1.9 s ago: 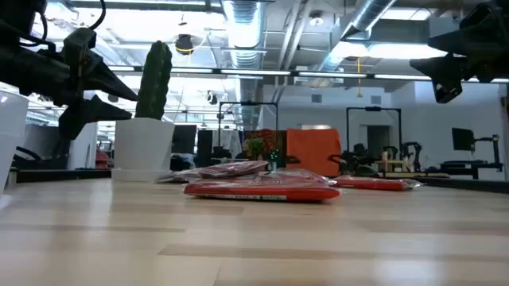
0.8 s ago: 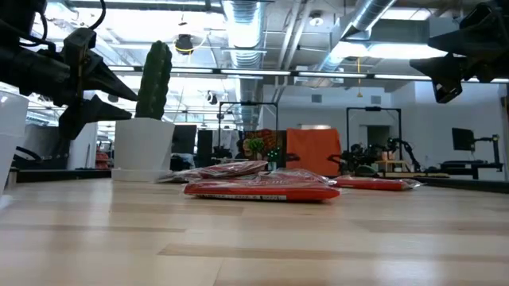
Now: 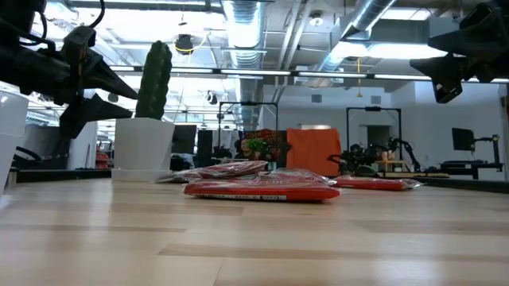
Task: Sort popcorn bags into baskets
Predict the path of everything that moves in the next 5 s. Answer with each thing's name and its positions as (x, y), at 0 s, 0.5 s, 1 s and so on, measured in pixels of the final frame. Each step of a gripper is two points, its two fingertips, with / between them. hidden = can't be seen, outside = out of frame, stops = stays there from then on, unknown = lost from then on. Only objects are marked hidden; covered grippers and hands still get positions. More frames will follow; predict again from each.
red popcorn bag: (226, 169) (226, 169) (226, 169) (226, 169) (226, 169) (226, 169) (226, 169) (224, 169) (225, 168) (225, 163) (228, 129)
robot's left gripper: (135, 109)/(138, 93) (144, 66)/(142, 41) (180, 58)/(191, 34) (211, 142)/(230, 123) (206, 151)/(225, 132) (198, 153)/(217, 137) (190, 168)/(207, 150) (195, 175)/(211, 157) (218, 174)/(232, 154) (226, 168)/(233, 157) (237, 135)/(237, 134)
robot's right gripper: (431, 47)/(413, 68) (431, 47)/(413, 68) (429, 37)/(416, 68) (402, 65)/(400, 89) (371, 102)/(374, 113) (311, 123)/(316, 129) (279, 154)/(284, 159) (260, 169)/(265, 175) (259, 170)/(264, 176) (260, 171)/(265, 176) (271, 152)/(275, 158)

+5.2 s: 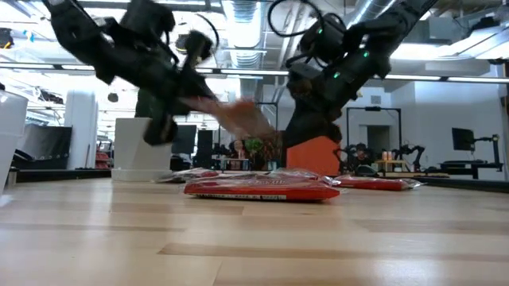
red popcorn bag: (229, 116) (127, 49) (68, 21) hidden hidden hidden hidden hidden hidden hidden hidden
robot's left gripper: (226, 104)/(226, 103) (115, 29)/(115, 29) outside outside outside outside outside outside outside outside outside
robot's right gripper: (284, 137)/(288, 143) (295, 120)/(298, 125) stops

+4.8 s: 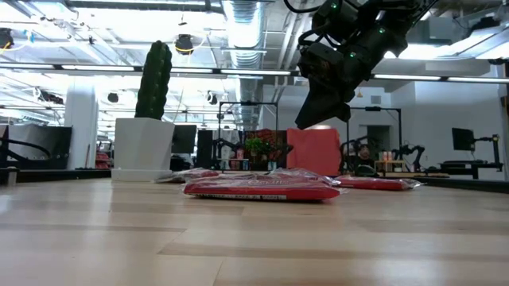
robot's left gripper: outside outside outside outside outside outside outside outside outside outside (32, 18)/(62, 4)

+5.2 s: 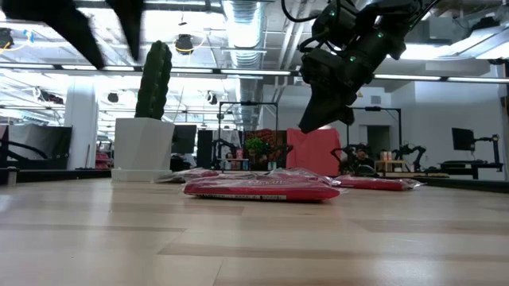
red popcorn bag: (256, 180) (256, 180) (255, 180) (252, 179) (248, 178) (242, 176) (237, 168) (218, 123) (118, 40) (20, 17) hidden
robot's left gripper: (115, 70)/(143, 58) (174, 160)/(195, 146) (190, 177)/(209, 163) (215, 185)/(232, 169) (220, 181)/(233, 167) (220, 180)/(231, 170) (229, 171)/(230, 170) (222, 116)/(222, 115) outside outside outside
robot's right gripper: (301, 126)/(304, 131) (290, 125)/(293, 130) (284, 173)/(288, 177) (282, 176)/(287, 179) (275, 172)/(279, 175) (256, 182)/(260, 184) (269, 185)/(272, 187) (287, 145)/(290, 148) (310, 83)/(311, 87) (312, 76)/(313, 80) (312, 75)/(313, 80)

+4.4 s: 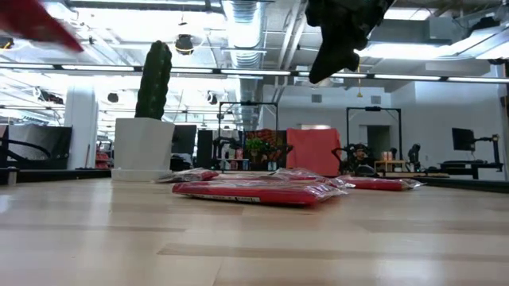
robot's left gripper: outside outside outside (46, 24)/outside (140, 65)/(156, 49) (122, 108)/(137, 91) (123, 112)/(139, 95) (130, 108)/(144, 91) (181, 105)/(181, 104) (197, 157)/(197, 157) (204, 192)/(204, 192)
robot's right gripper: (312, 76)/(313, 81) (312, 75)/(313, 79) (312, 75)/(313, 80) (297, 76)/(299, 81) (223, 102)/(227, 106) (190, 140)/(194, 142) (193, 162)/(198, 163) (211, 131)/(213, 130) (261, 68)/(261, 68) (299, 18)/(300, 18) (310, 23)/(311, 23)

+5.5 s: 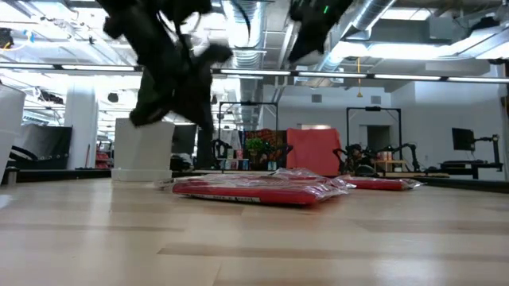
red popcorn bag: (255, 191) (255, 191) (255, 191) (255, 191) (255, 191) (257, 192) (265, 193) (273, 194) (279, 195) stops
red popcorn bag: (196, 184) (196, 184) (196, 184) (196, 184) (196, 184) (192, 184) (167, 186) (143, 189) (123, 191) stops
robot's left gripper: (217, 127)/(217, 127) (207, 77)/(207, 77) (204, 79)/(204, 79) (208, 99)/(208, 99) (231, 151)/(231, 151) (222, 184)/(222, 184) (228, 159)/(228, 159) (227, 175)/(227, 175) (226, 195)/(226, 195) (236, 151)/(236, 151) (222, 149)/(235, 145)
robot's right gripper: (287, 65)/(287, 65) (259, 154)/(259, 154) (268, 175)/(268, 175) (273, 109)/(273, 109) (322, 12)/(322, 12) (345, 1)/(345, 2) outside outside outside (354, 29)/(354, 29) (331, 113)/(331, 114)

